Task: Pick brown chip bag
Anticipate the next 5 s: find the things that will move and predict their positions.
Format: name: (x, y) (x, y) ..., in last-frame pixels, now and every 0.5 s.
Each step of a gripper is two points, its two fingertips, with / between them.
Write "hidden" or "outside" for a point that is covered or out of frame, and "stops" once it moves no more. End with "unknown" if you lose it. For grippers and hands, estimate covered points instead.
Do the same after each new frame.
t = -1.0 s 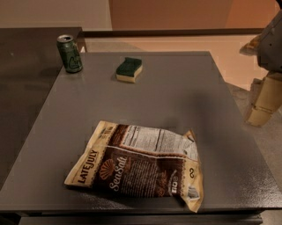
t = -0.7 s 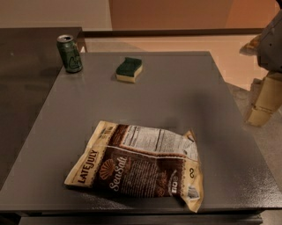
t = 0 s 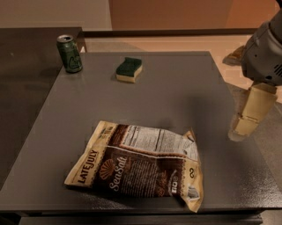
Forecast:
brown chip bag: (138, 161) (138, 161) (138, 161) (138, 161) (138, 161) (138, 161) (136, 159) (137, 158) (140, 155) (145, 138) (152, 115)
robot gripper: (235, 138)/(223, 62) (216, 153)/(203, 77) (200, 170)/(183, 95) (192, 182)/(174, 108) (186, 193)/(168, 116) (181, 192)/(165, 124) (175, 184)/(163, 131) (170, 161)/(165, 139) (170, 150)/(167, 138) (170, 131)/(167, 121) (173, 106)/(171, 97)

